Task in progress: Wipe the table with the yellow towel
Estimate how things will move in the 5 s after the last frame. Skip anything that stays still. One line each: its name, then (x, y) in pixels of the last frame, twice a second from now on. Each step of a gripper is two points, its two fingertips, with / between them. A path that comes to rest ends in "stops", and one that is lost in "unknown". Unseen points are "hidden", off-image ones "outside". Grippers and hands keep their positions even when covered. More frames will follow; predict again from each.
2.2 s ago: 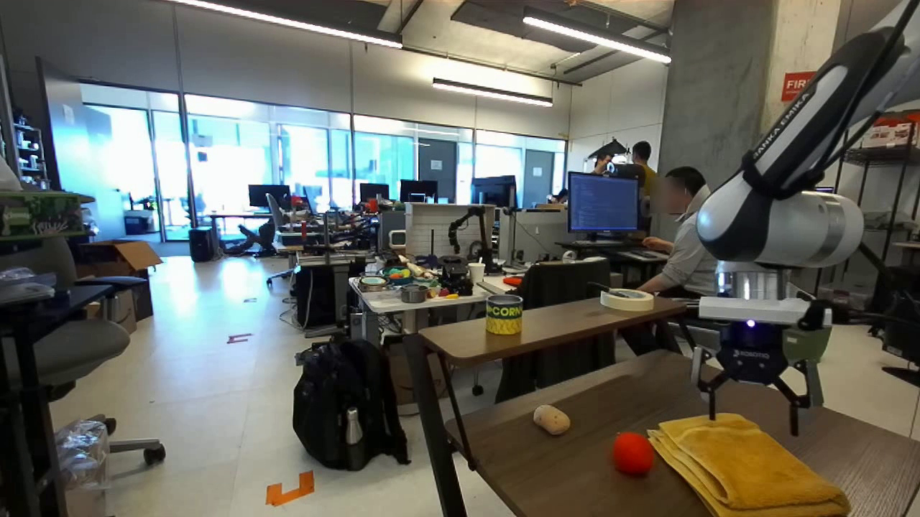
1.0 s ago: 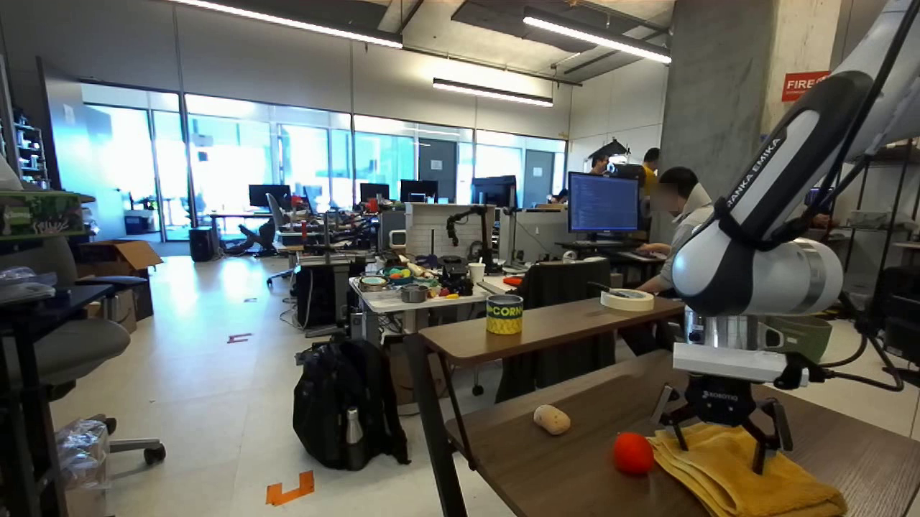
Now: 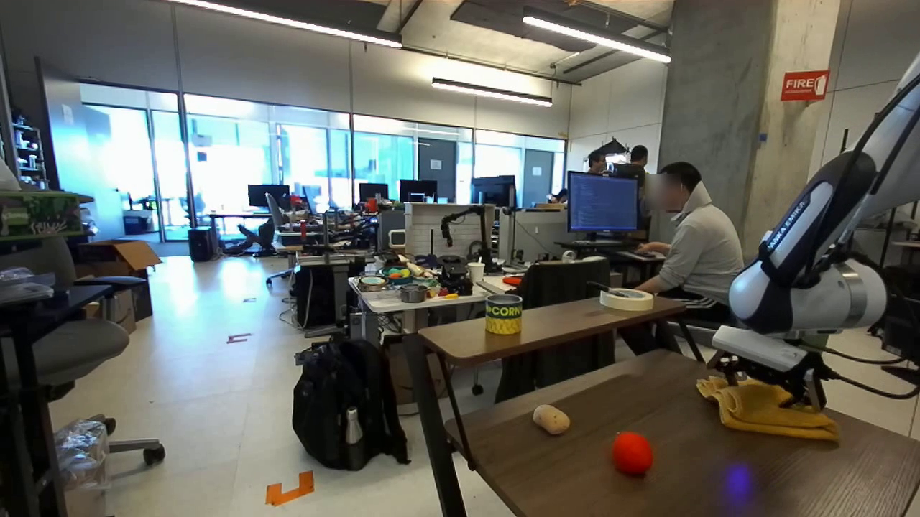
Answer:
yellow towel: (766, 409) (707, 407) (682, 410) (709, 421) (728, 433) (727, 445) (730, 440) (736, 418) (709, 409) (679, 413) (760, 416)
gripper: (786, 418)/(732, 396) (699, 423)/(652, 397) (711, 409)/(669, 383) (762, 423)/(711, 400) (749, 451)/(687, 432) (758, 458)/(688, 446) (748, 445)/(688, 427) (778, 412)/(729, 389) (729, 426)/(682, 401) (694, 431)/(648, 406) (788, 433)/(740, 408)

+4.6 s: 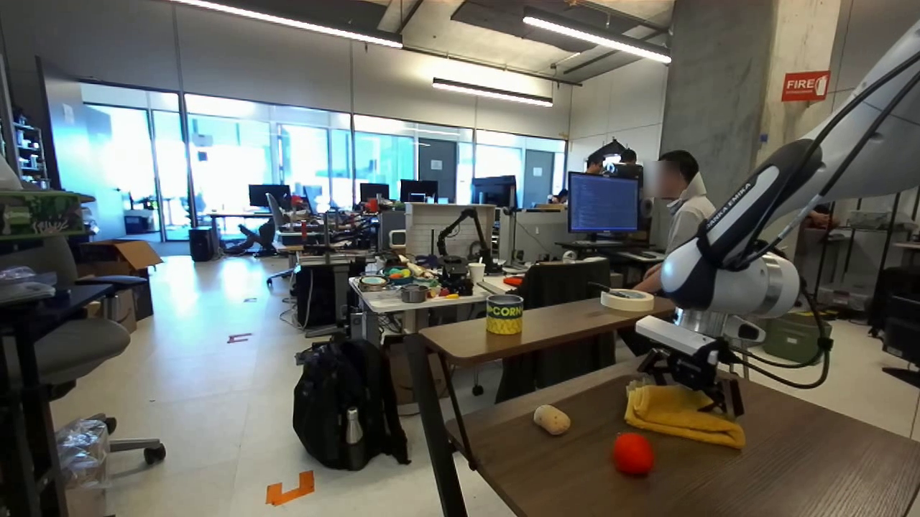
yellow towel: (683, 414) (775, 417) (805, 428) (793, 436) (781, 444) (735, 421) (690, 399) (700, 412) (727, 425) (779, 440) (832, 455)
red plush tomato: (632, 454) (632, 454) (632, 454) (632, 454) (632, 454) (633, 454) (634, 454) (634, 454) (629, 454) (615, 454) (602, 454)
gripper: (705, 430)/(659, 406) (810, 436)/(760, 411) (834, 448)/(777, 422) (820, 461)/(755, 436) (804, 458)/(740, 433) (706, 443)/(654, 420) (715, 415)/(674, 392) (748, 415)/(705, 391) (719, 459)/(661, 432) outside (870, 498)/(784, 476)

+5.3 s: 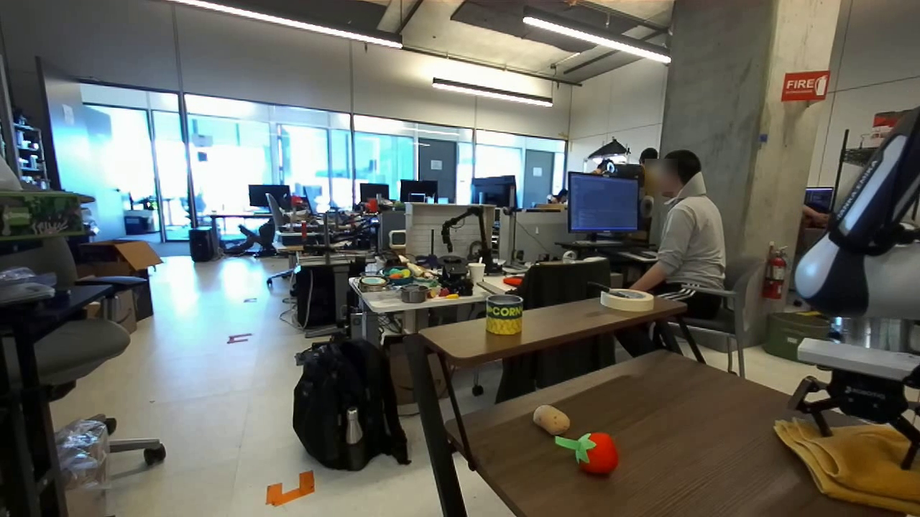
yellow towel: (860, 462) (849, 444) (769, 437) (712, 437) (708, 448) (705, 459) (748, 469) (773, 474) stops
gripper: (908, 473)/(826, 448) (887, 456)/(816, 424) (785, 431)/(730, 398) (715, 443)/(662, 409) (682, 433)/(627, 402) (732, 464)/(665, 439) (795, 480)/(723, 474) (786, 437)/(721, 440) (785, 436)/(720, 439) (680, 403)/(624, 404) (640, 406)/(584, 405)

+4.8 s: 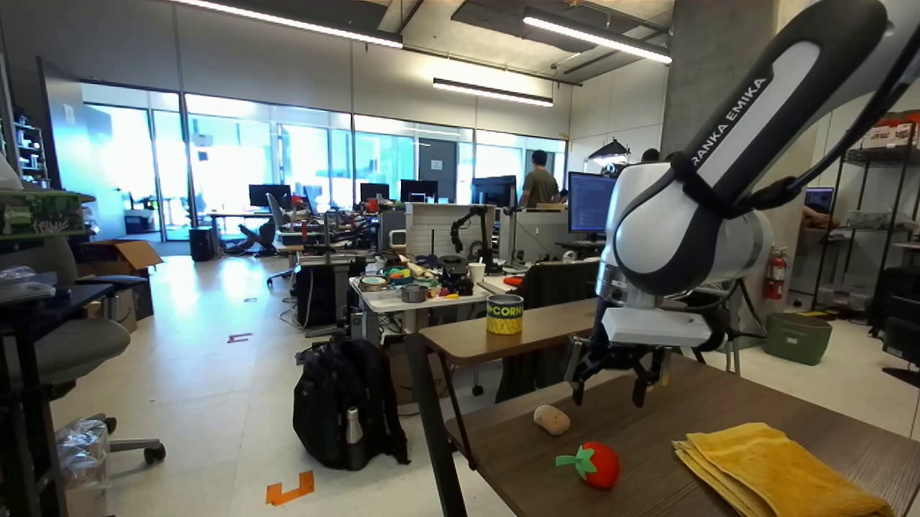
beige toy potato: (551, 419) (551, 419) (551, 419) (549, 419) (541, 414) (547, 399) (552, 384) (624, 368) (741, 363) (775, 394) (756, 390)
gripper: (634, 403)/(579, 402) (641, 407)/(586, 406) (610, 377)/(560, 375) (602, 398)/(554, 401) (582, 406)/(534, 409) (563, 416)/(520, 418) (545, 413)/(536, 413) (611, 353)/(611, 353) (754, 364)/(754, 364) (779, 399)/(778, 399) (760, 388)/(725, 385)

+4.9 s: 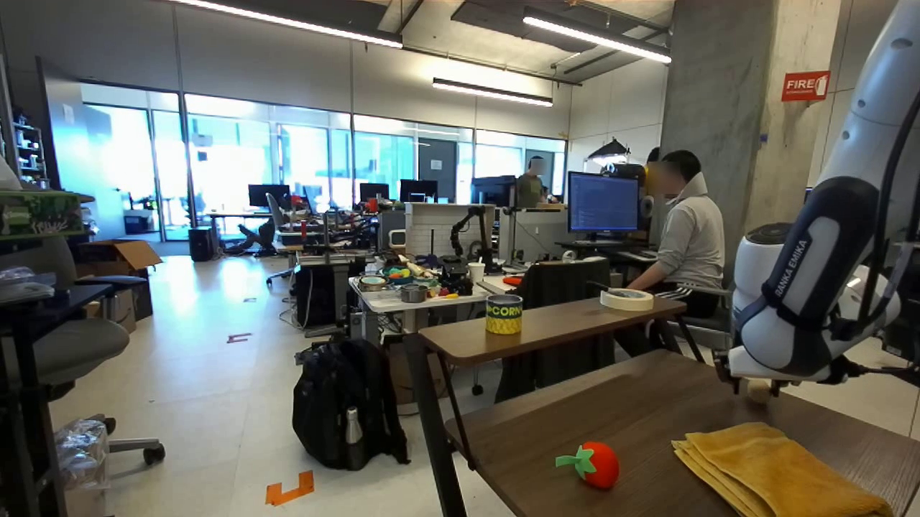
yellow towel: (773, 474) (773, 474) (773, 474) (775, 476) (774, 472) (752, 446) (690, 433) (628, 420) (614, 410) (673, 404) (599, 418)
gripper: (769, 392)/(738, 391) (695, 372)/(642, 364) (742, 430)/(678, 426) (822, 466)/(752, 475) (813, 467)/(744, 474) (785, 460)/(719, 452) (671, 429)/(617, 407) (602, 438)/(551, 415) (654, 423)/(604, 403) (733, 429)/(680, 410) (625, 430)/(574, 407)

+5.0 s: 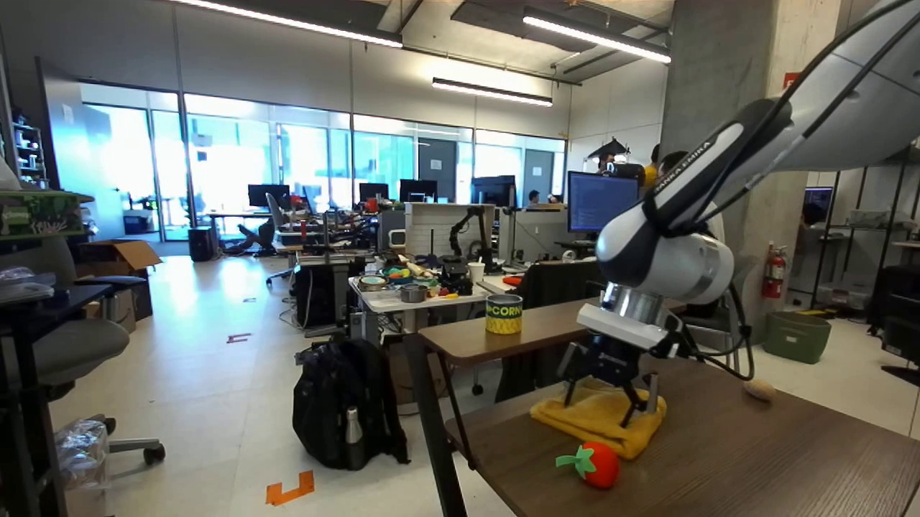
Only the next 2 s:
yellow towel: (599, 418) (592, 424) (655, 423) (726, 443) (723, 472)
red plush tomato: (595, 465) (582, 470) (568, 465) stops
gripper: (625, 430)/(574, 407) (589, 456)/(535, 432) (671, 448)/(616, 427) (773, 478)/(702, 461) (734, 468)/(661, 457)

